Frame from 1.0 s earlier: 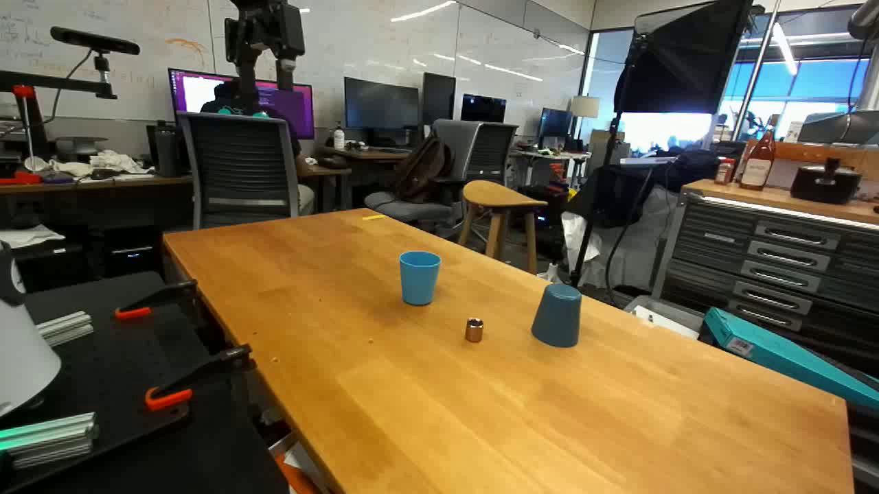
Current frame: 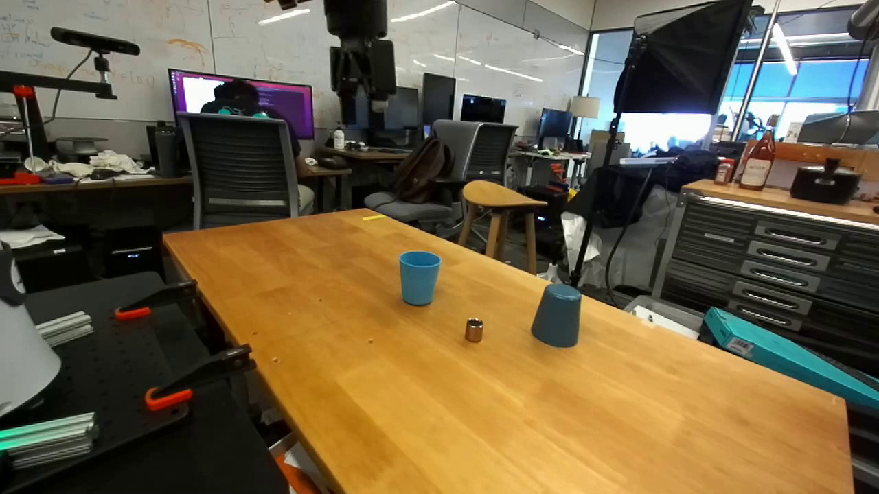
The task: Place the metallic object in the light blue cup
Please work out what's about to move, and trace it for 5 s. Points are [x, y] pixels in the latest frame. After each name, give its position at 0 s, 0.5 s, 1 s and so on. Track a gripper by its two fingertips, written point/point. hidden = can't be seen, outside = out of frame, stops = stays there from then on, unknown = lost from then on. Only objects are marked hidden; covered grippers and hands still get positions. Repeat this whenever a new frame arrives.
small metal cylinder: [474, 329] [474, 329] [474, 329] [474, 329] [474, 329] [475, 329] [463, 304] [448, 272] [433, 240] hidden hidden
gripper: [376, 131]/[350, 125] [407, 160]/[383, 150] [430, 231]/[421, 215] [483, 295]/[480, 273] [480, 341]/[479, 315] [475, 342]/[476, 327] [470, 322]/[471, 313] [461, 234]/[460, 227] [433, 242]/[433, 235] [422, 266]/[422, 259] [422, 268]/[423, 261]

